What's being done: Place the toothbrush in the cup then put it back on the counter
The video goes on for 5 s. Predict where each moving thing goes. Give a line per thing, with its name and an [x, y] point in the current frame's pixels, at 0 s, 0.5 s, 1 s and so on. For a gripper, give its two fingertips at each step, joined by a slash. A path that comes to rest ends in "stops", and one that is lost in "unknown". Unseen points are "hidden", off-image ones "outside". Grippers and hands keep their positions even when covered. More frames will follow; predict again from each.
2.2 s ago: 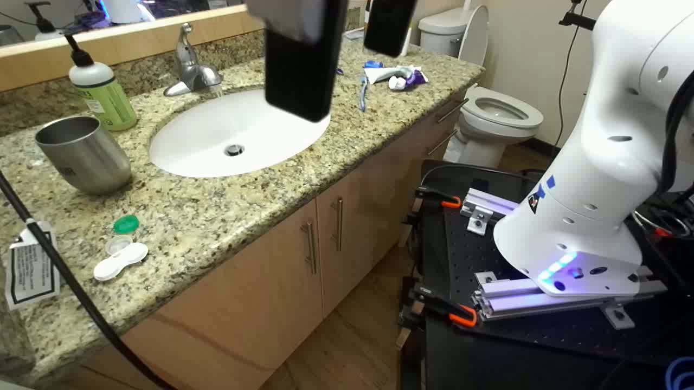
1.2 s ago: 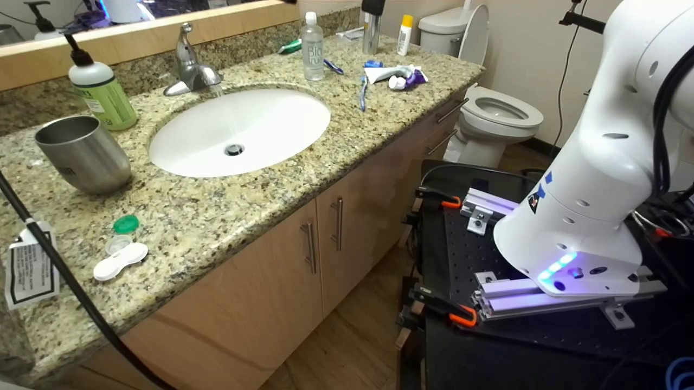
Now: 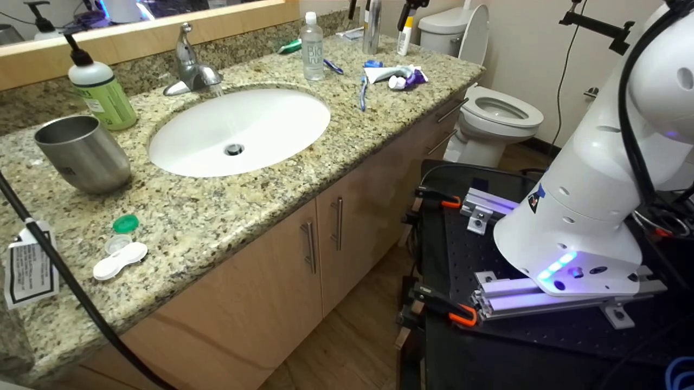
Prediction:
blue and white toothbrush: [363, 93] [363, 93] [363, 93] [363, 93] [363, 93] [363, 93] [363, 93] [363, 93] [369, 92] [361, 76] [351, 34]
gripper: [397, 27]/[352, 17] [391, 59]/[355, 50] [385, 66]/[350, 59] [380, 69]/[348, 63] [379, 70]/[347, 65] [384, 82]/[353, 79] [382, 89]/[351, 85] [381, 90]/[356, 87] [375, 89]/[365, 88] [362, 81]/[358, 81] [347, 23]/[343, 22]

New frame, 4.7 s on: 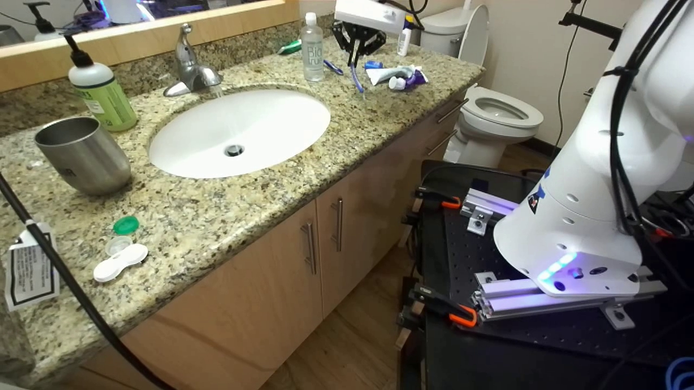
blue and white toothbrush: [356, 68] [349, 20] [341, 8] hidden hidden hidden hidden hidden hidden hidden hidden
gripper: [354, 64]/[350, 64] outside outside outside outside outside outside outside outside outside outside

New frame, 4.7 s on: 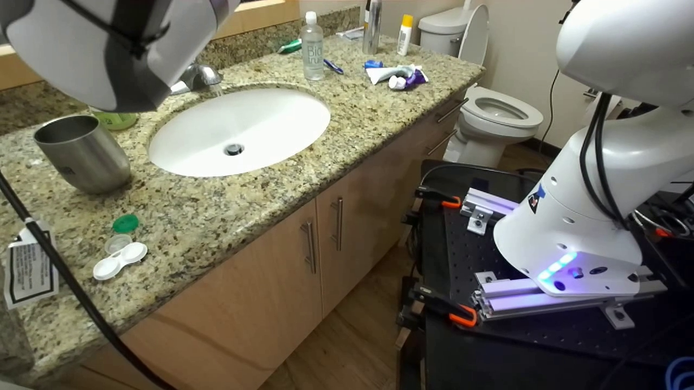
gripper: outside outside outside outside outside outside outside [9, 22]/outside [29, 85]/outside outside outside

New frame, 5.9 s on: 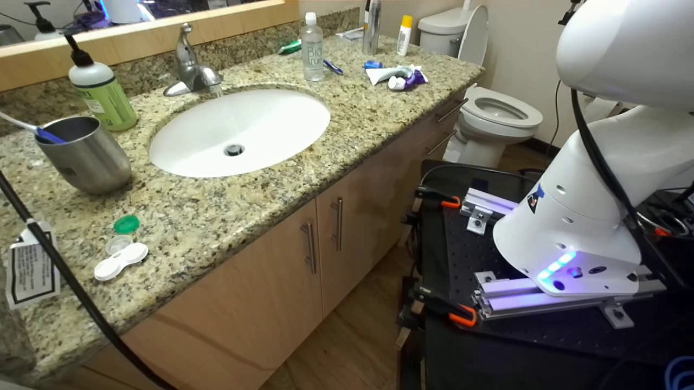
gripper: outside outside outside outside outside outside outside outside [47, 22]/outside [50, 83]/[68, 59] [41, 129]/[57, 97]

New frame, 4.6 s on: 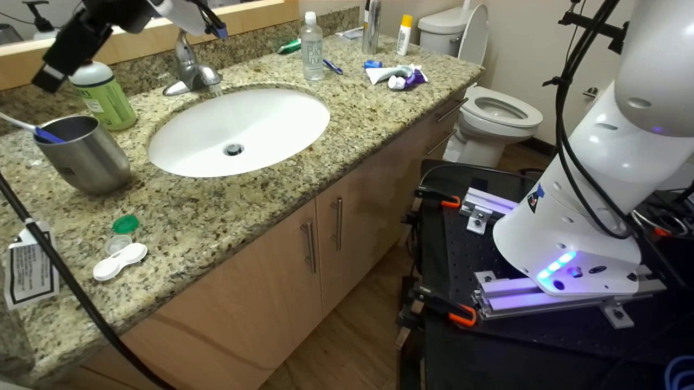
blue and white toothbrush: [37, 131] [37, 131] [37, 131] [37, 131] [37, 131] [35, 124] [36, 83] [62, 9] [182, 5] [295, 2] [389, 2]
gripper: [51, 86]/[69, 62] [38, 132]/[54, 100] [28, 140]/[46, 107] [0, 136]/[23, 102] [6, 140]/[19, 119] outside/[0, 113] [0, 66]/[2, 64] outside outside outside outside

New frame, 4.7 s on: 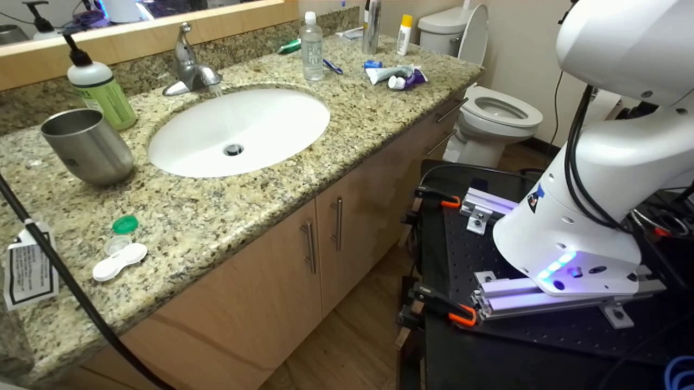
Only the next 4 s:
blue and white toothbrush: [344, 1] [419, 5] [365, 38] [365, 44] [372, 53] [370, 66] [367, 72] [362, 78] [359, 82]
gripper: outside outside [347, 32]/[348, 33] [344, 38]/[345, 39] [357, 50]/[358, 50] [357, 60]/[358, 60] [347, 78]/[349, 79] [353, 69]/[364, 70] [348, 1]/[372, 10]

